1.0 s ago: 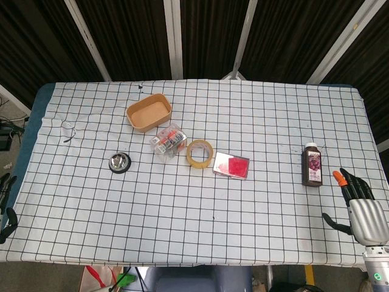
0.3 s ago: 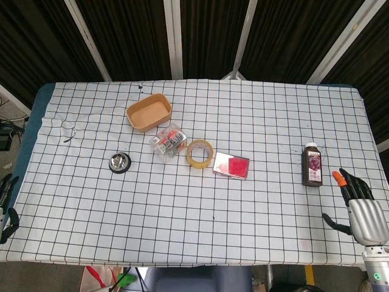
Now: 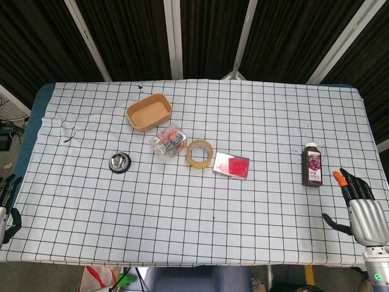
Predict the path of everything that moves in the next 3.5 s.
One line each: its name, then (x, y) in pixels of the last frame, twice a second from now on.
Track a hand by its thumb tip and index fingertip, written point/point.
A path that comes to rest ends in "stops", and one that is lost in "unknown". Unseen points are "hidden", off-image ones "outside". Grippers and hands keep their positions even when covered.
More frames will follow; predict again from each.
left robot hand: (13, 209)/(21, 178) (40, 189)/(50, 161) (83, 169)/(94, 147) (100, 165)/(109, 145) (114, 169)/(122, 147) (119, 167)/(129, 149) (55, 175)/(63, 148) (5, 204)/(10, 173)
right robot hand: (323, 214)/(334, 172) (323, 214)/(334, 172) (325, 214)/(336, 172) (326, 214)/(338, 171) (328, 213)/(340, 171) (329, 213)/(342, 170) (326, 214)/(339, 171) (322, 215)/(332, 173)

